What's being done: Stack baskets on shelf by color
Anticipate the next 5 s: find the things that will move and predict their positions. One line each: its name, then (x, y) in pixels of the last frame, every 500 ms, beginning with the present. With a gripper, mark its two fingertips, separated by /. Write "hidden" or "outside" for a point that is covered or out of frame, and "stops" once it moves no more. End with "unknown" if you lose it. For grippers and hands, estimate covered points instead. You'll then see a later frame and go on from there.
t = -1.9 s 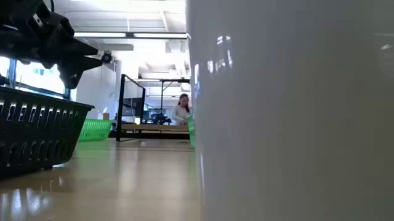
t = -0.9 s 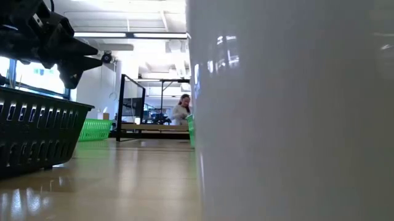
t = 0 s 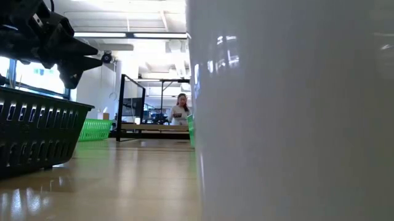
black robot gripper: (98, 51)/(103, 63) (101, 52)/(104, 63) (103, 28)/(106, 44) (100, 0)/(104, 1) outside outside (51, 35)/(62, 43) (28, 68)/(44, 73) (12, 101)/(31, 104) (14, 120)/(29, 122) (26, 118)/(35, 120)

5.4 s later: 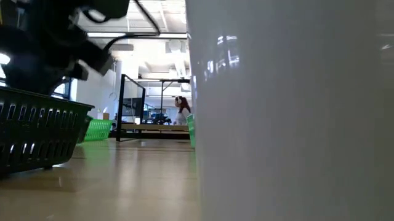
black slotted basket: (57, 126) (99, 99) (141, 72) (157, 79) (155, 99) (153, 107) (151, 110) (152, 113) stops
black robot gripper: (36, 117)/(39, 118) (89, 91)/(92, 93) (141, 66)/(145, 68) (161, 74)/(164, 76) (159, 96)/(161, 98) (156, 103)/(158, 105) (155, 106)/(156, 108) (157, 104)/(155, 109) (161, 92)/(159, 96) (169, 58)/(167, 62) outside

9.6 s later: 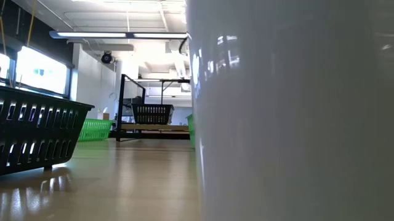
black robot gripper: outside outside outside outside outside outside outside outside outside (215, 101)/(225, 101) (217, 112)/(225, 113)

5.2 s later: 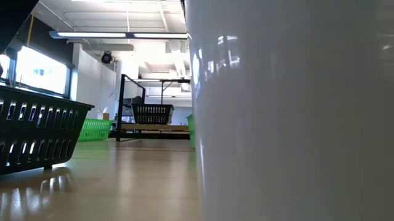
green slotted basket: (217, 131) (217, 131) (215, 120) (206, 60) (201, 54) (196, 75) (195, 88) (194, 98) (194, 107) (195, 109) (195, 113)
black robot gripper: (218, 120)/(225, 121) (219, 124)/(222, 125) (215, 110)/(217, 111) (207, 48)/(210, 49) (200, 47)/(203, 48) (193, 70)/(195, 72) (191, 84)/(193, 86) (190, 95)/(192, 97) (190, 105)/(192, 106) (191, 107)/(193, 108) (191, 108)/(195, 110)

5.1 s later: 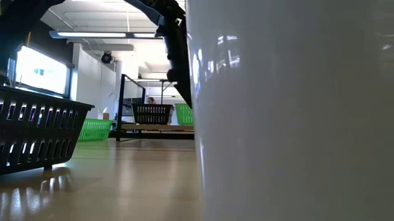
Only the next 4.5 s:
white plastic bin: (294, 110) (294, 110) (294, 110) (294, 110) (294, 110) (294, 110) (294, 110) (295, 110) (304, 94) (304, 54)
black robot gripper: (191, 108)/(195, 110) (189, 94)/(194, 95) (186, 73)/(189, 74) outside outside outside outside outside outside outside

